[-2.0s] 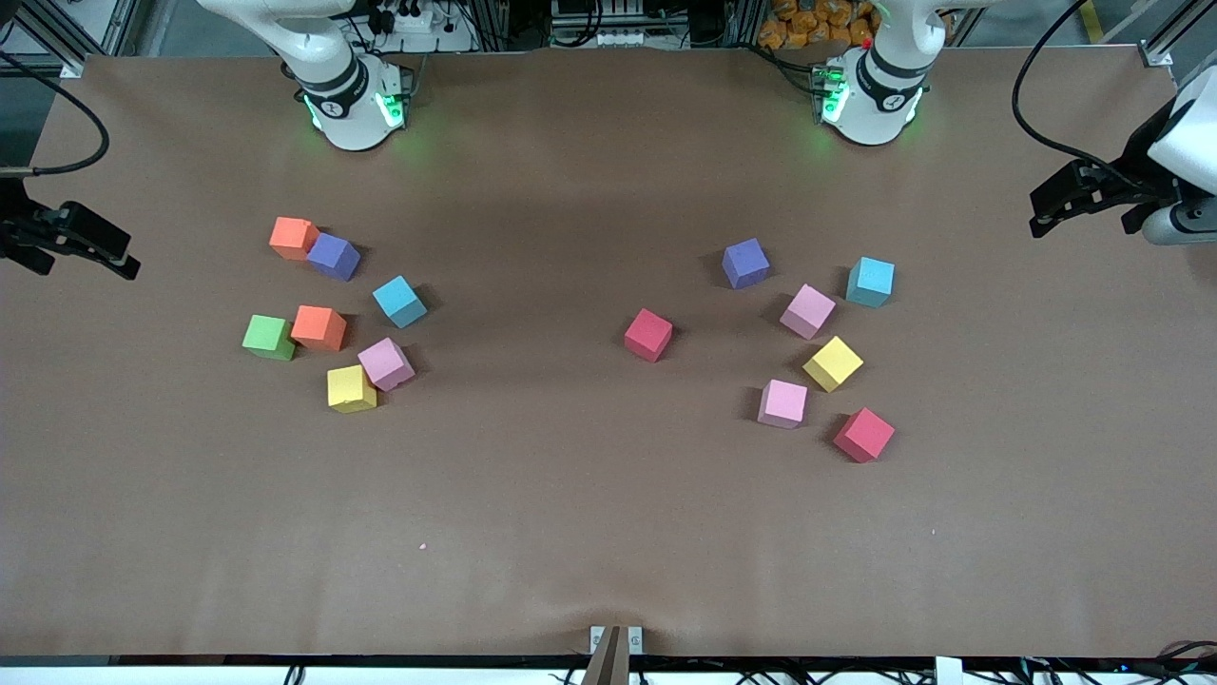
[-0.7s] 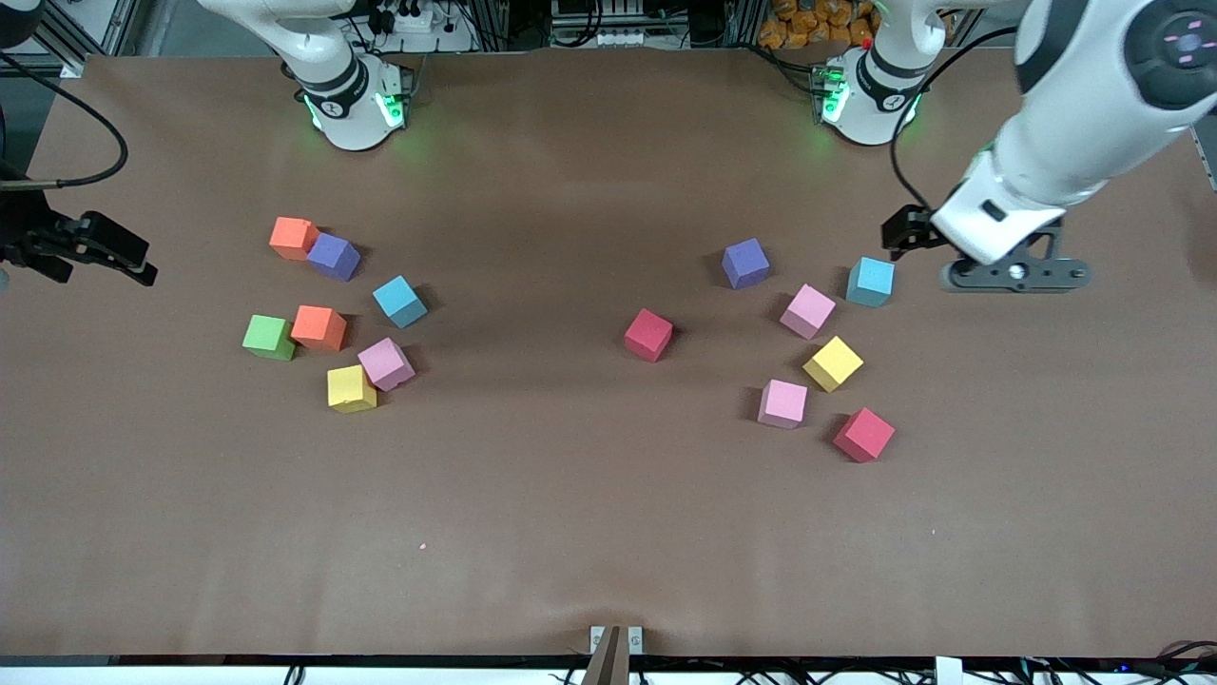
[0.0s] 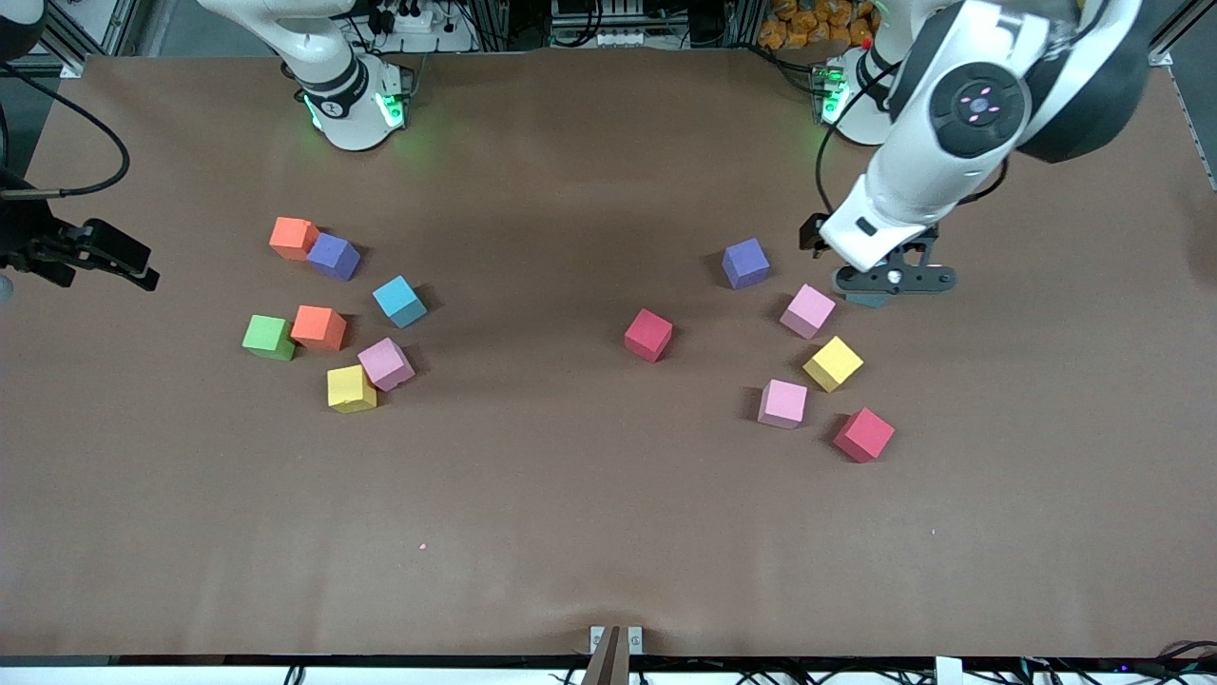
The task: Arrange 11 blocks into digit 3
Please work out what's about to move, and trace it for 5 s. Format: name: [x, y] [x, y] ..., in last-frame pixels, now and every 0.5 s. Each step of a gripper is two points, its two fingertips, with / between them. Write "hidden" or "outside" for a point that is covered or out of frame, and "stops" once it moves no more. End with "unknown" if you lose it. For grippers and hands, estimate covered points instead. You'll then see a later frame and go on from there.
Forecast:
purple cube: [745, 263] [745, 263] [745, 263] [745, 263] [745, 263] hidden hidden hidden [668, 230] [621, 207] [617, 207]
robot's left gripper: [817, 254]/[883, 253] [774, 255]/[835, 252] [765, 259]/[820, 256] [741, 261]/[793, 255] [732, 267]/[781, 258] [725, 270]/[773, 260] [725, 268]/[770, 258] [715, 259]/[743, 255] [647, 222]/[676, 222] [603, 198]/[631, 199] [597, 206]/[624, 204]
robot's right gripper: [76, 280]/[153, 283] [74, 279]/[150, 283] [77, 280]/[154, 283] [93, 287]/[168, 290] [105, 294]/[180, 296] [84, 288]/[160, 291] [105, 290]/[180, 293] [176, 329]/[242, 330] [261, 335]/[319, 329] [310, 336]/[363, 326] [344, 319]/[392, 301]

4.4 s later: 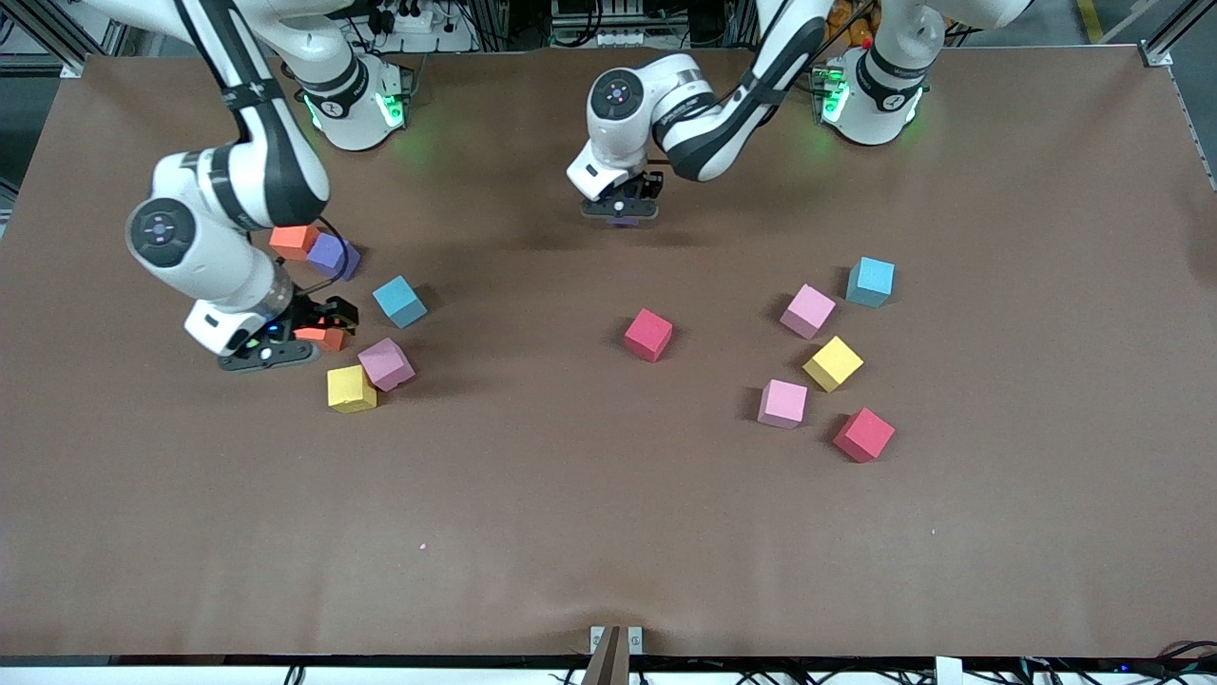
light blue cube: [399, 301] [399, 301] [399, 301] [399, 301] [405, 303] [411, 304] [417, 306] [458, 281] [500, 256] [536, 234] [556, 224]
robot's left gripper: [607, 199]/[636, 200] [597, 205]/[624, 203] [593, 208]/[627, 205] [580, 210]/[626, 207] [611, 270]/[659, 259] [650, 315]/[702, 300] [669, 330]/[720, 315] [665, 350]/[716, 333] [660, 371]/[709, 348] [661, 376]/[710, 353] [658, 381]/[706, 358]
robot's right gripper: [296, 339]/[351, 330] [339, 321]/[388, 304] [368, 310]/[412, 288] [371, 307]/[413, 282] [375, 309]/[415, 285] [388, 306]/[412, 290] [400, 312]/[419, 292] [437, 309]/[449, 286] [491, 275]/[495, 251] [525, 247]/[524, 222] [549, 229]/[547, 205]

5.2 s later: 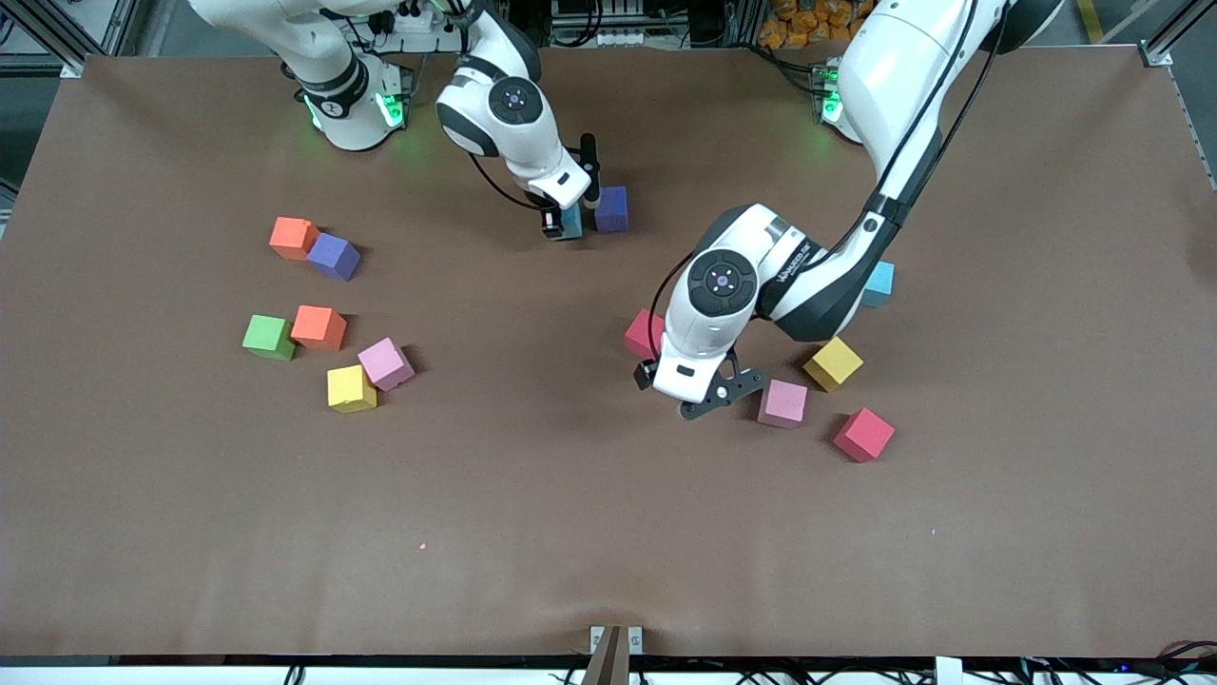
red cube: [648, 335] [648, 335] [648, 335] [648, 335] [648, 335] [648, 335] [648, 335] [649, 336] [657, 322] [663, 295] [666, 267]
robot's left gripper: [654, 382]/[703, 359] [652, 381]/[700, 358] [645, 377]/[684, 343] [643, 367]/[675, 328] [647, 359]/[676, 320] [638, 356]/[667, 317] [641, 352]/[658, 327] [644, 355]/[657, 329] [655, 340]/[665, 311] [664, 312]/[671, 283] [670, 282]/[676, 255]
robot's right gripper: [557, 231]/[555, 207] [562, 229]/[562, 205] [569, 221]/[569, 197] [571, 222]/[572, 199] [580, 222]/[580, 193] [575, 228]/[576, 186] [516, 245]/[527, 201] [409, 317]/[431, 271] [357, 357]/[376, 310] [351, 360]/[386, 322] [347, 358]/[387, 327]

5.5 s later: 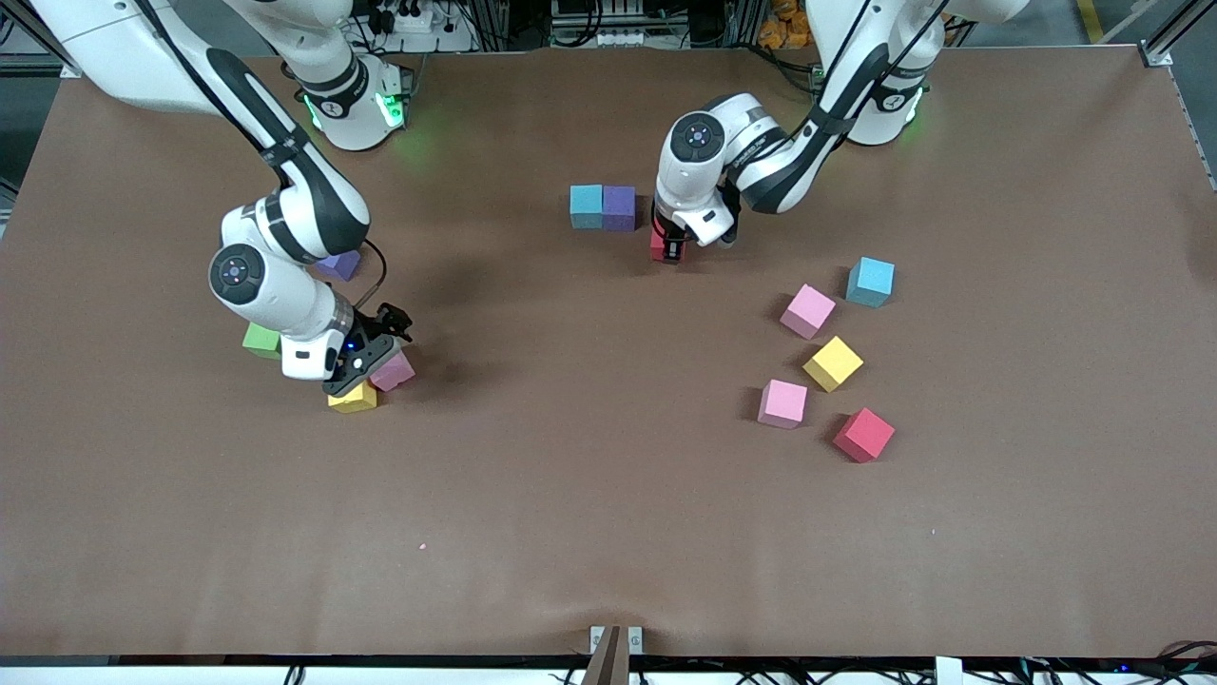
red cube: [667, 240] [657, 228] [656, 221] [651, 211] stops
pink cube: [386, 363] [386, 363] [386, 363] [387, 363] [391, 363] [397, 362] [397, 362] [397, 362] [401, 365] [441, 345] [506, 308]
robot's left gripper: [668, 256]/[670, 230] [657, 244]/[656, 217] [658, 237]/[656, 211] [650, 227]/[649, 201] [650, 223]/[650, 198] [647, 225]/[647, 184] [641, 224]/[643, 183] [642, 222]/[648, 181] [652, 248]/[664, 203] [681, 270]/[711, 228] [730, 296]/[771, 262]
robot's right gripper: [366, 371]/[406, 339] [373, 373]/[412, 339] [368, 377]/[407, 344] [365, 381]/[404, 348] [369, 380]/[408, 348] [380, 377]/[419, 345] [380, 376]/[419, 345] [372, 377]/[411, 348] [381, 376]/[407, 357] [425, 354]/[453, 341] [490, 313]/[521, 305]

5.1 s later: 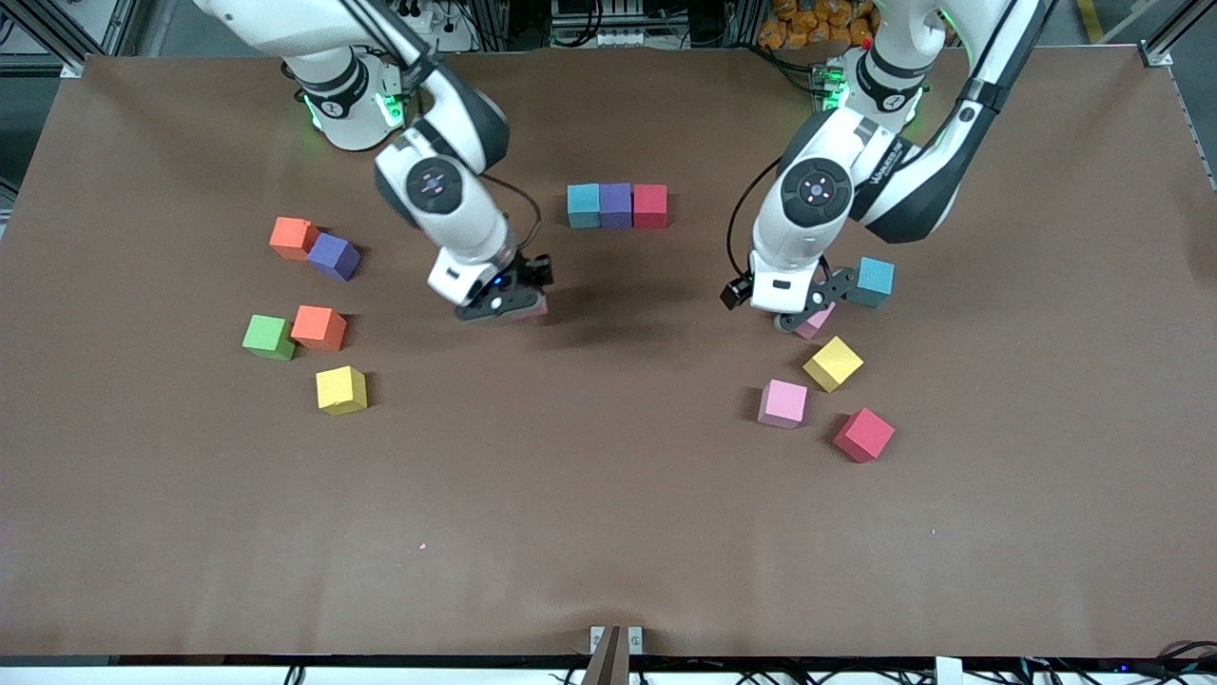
pink cube: [525, 297] [556, 261] [570, 259] [581, 247] stops
robot's left gripper: [739, 301]/[782, 269] [768, 320]/[816, 294] [782, 349]/[832, 325] [803, 365]/[855, 346] [817, 373]/[868, 356] [814, 371]/[867, 362] [812, 368]/[864, 361] [822, 377]/[870, 359] [825, 381]/[867, 352] [822, 377]/[861, 347] [823, 379]/[847, 361]
robot's right gripper: [509, 298]/[539, 291] [543, 263]/[573, 260] [559, 260]/[588, 258] [568, 250]/[597, 247] [570, 244]/[598, 241] [569, 243]/[597, 240] [567, 243]/[598, 240] [563, 244]/[598, 241] [558, 255]/[597, 252] [454, 330]/[495, 320] [350, 378]/[395, 361]

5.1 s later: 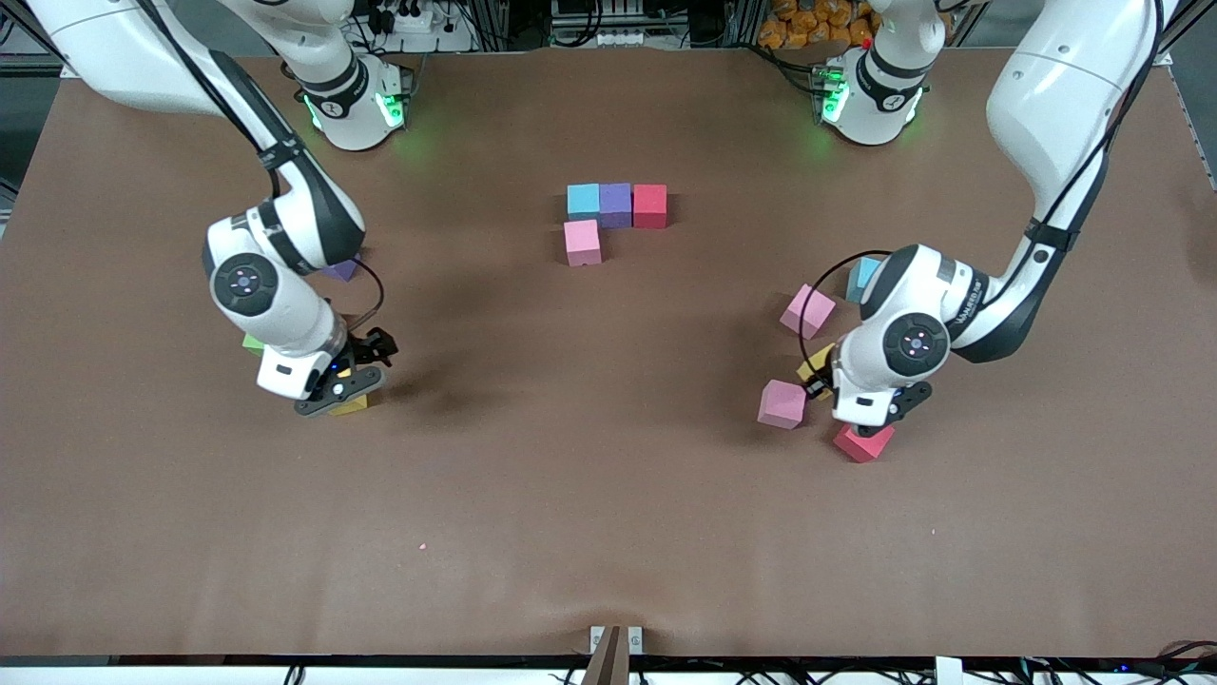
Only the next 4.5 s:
yellow cube: [342, 390] [342, 390] [342, 390] [342, 390] [348, 391] [356, 392] [365, 394] [381, 392] [391, 392] [458, 379]
yellow cube: [825, 371] [758, 353] hidden [612, 293] [607, 289] [599, 284] [591, 278] [586, 280] [586, 280] hidden
pink cube: [782, 403] [756, 399] stops
robot's left gripper: [812, 382]/[837, 365] [742, 364]/[770, 351] [670, 330]/[700, 319] [620, 307]/[648, 302] [582, 290]/[610, 287] [577, 283]/[604, 281] [574, 281]/[602, 279] [559, 279]/[603, 275] [550, 276]/[600, 268] [583, 303]/[636, 292]
robot's right gripper: [335, 386]/[383, 364] [306, 397]/[355, 374] [310, 403]/[358, 381] [317, 406]/[362, 385] [330, 404]/[361, 390] [330, 406]/[360, 394] [353, 404]/[383, 392] [368, 401]/[398, 390] [378, 401]/[408, 390] [447, 387]/[478, 378]

